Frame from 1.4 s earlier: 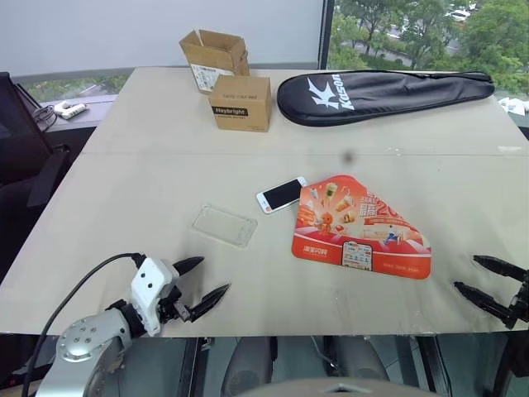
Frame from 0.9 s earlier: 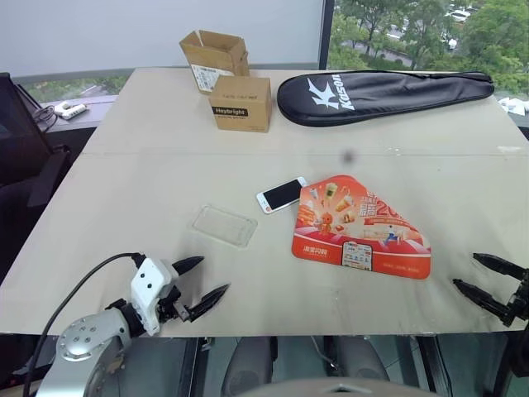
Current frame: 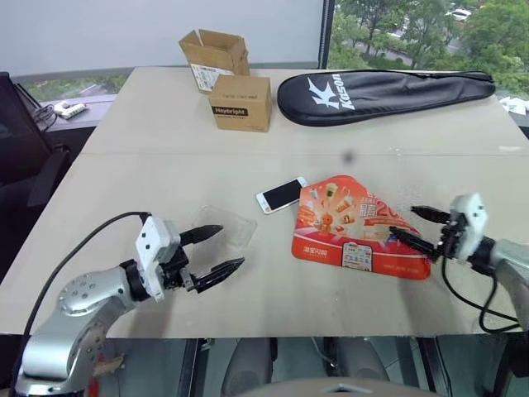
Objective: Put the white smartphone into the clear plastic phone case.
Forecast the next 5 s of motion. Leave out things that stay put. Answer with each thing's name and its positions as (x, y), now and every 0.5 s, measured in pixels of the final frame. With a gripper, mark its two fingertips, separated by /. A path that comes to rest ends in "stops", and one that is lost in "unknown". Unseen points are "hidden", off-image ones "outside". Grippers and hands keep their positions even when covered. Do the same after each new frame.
orange printed mouse pad: (357, 229) (356, 228) (354, 228) (379, 192) (444, 174) (459, 172) stops
clear plastic phone case: (225, 226) (225, 226) (225, 226) (225, 226) (225, 226) (225, 226) (225, 226) (240, 223) (260, 219) (291, 221) (307, 229)
left gripper: (223, 227)/(245, 259) (225, 231)/(243, 267) (226, 236)/(242, 275) (235, 225)/(251, 265) (246, 210)/(265, 251) (229, 220)/(249, 255) (214, 226)/(222, 261) (231, 228)/(234, 252) (255, 229)/(256, 239) (283, 224)/(287, 234) (286, 210)/(297, 234)
right gripper: (411, 208)/(389, 228) (399, 213)/(384, 227) (387, 218)/(379, 225) (407, 183)/(404, 186) (469, 143)/(467, 150) (447, 143)/(424, 158) (387, 190)/(372, 222) (377, 203)/(365, 240) (379, 205)/(369, 244) (389, 199)/(377, 237) (388, 189)/(374, 224)

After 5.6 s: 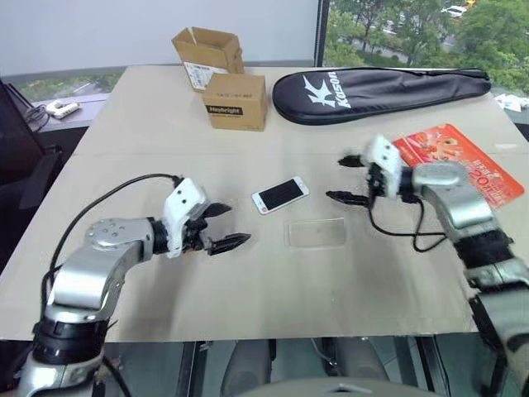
white smartphone: (283, 194) (279, 195) (278, 195) (279, 195) (281, 196) (280, 196) (280, 195) (296, 191) (322, 199) (331, 219) (335, 228)
left gripper: (231, 208)/(251, 236) (196, 229)/(221, 256) (198, 232)/(224, 258) (196, 232)/(223, 257) (197, 221)/(223, 247) (197, 203)/(224, 231) (199, 205)/(227, 234) (205, 207)/(231, 236) (228, 206)/(243, 224) (266, 210)/(266, 214) (296, 230)/(296, 233)
right gripper: (338, 162)/(326, 194) (288, 175)/(282, 205) (283, 175)/(276, 198) (288, 176)/(279, 199) (291, 179)/(286, 207) (290, 180)/(286, 208) (289, 182)/(287, 208) (305, 179)/(303, 204) (332, 185)/(331, 213) (341, 204)/(342, 234) (344, 212)/(347, 243)

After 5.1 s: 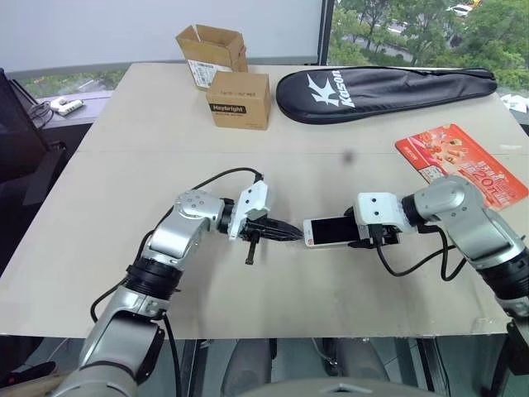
clear plastic phone case: (318, 233) (323, 234) (321, 236) (320, 237) (320, 237) (322, 236) (327, 236) (330, 236) stops
left gripper: (303, 234)/(303, 237) (312, 235)/(312, 238) (323, 232)/(323, 236) (324, 239)/(324, 241) (323, 238)/(323, 241) (288, 226)/(288, 229) (296, 235)/(296, 238) (300, 234)/(300, 236) (306, 227)/(306, 230) (316, 225)/(316, 228) (315, 230)/(315, 233)
right gripper: (345, 214)/(348, 245) (349, 213)/(352, 244) (346, 216)/(350, 247) (348, 213)/(351, 245) (358, 192)/(359, 230) (381, 215)/(380, 219) (378, 224)/(377, 227) (364, 227)/(363, 230) (359, 214)/(358, 218) (352, 209)/(350, 213) (353, 216)/(352, 220)

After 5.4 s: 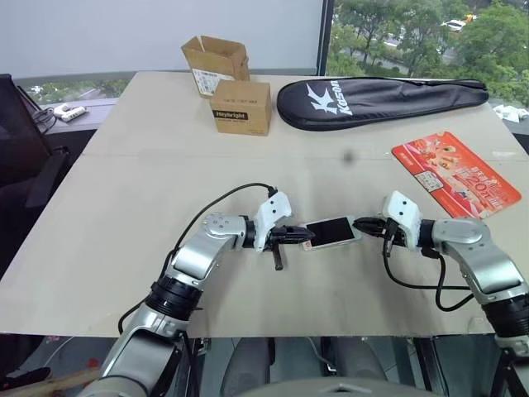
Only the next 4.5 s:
left gripper: (315, 234)/(315, 237) (314, 234)/(314, 237) (314, 234)/(314, 237) (314, 234)/(314, 237) (315, 235)/(315, 237) (315, 235)/(315, 237) (315, 234)/(315, 237) (315, 234)/(315, 236) (305, 229)/(307, 235) (263, 216)/(273, 237)
right gripper: (354, 222)/(353, 225) (351, 224)/(350, 227) (349, 223)/(348, 227) (352, 228)/(351, 231) (355, 234)/(354, 237) (356, 236)/(355, 239) (360, 239)/(360, 242) (358, 240)/(358, 242) (357, 236)/(355, 243) (389, 220)/(380, 245)

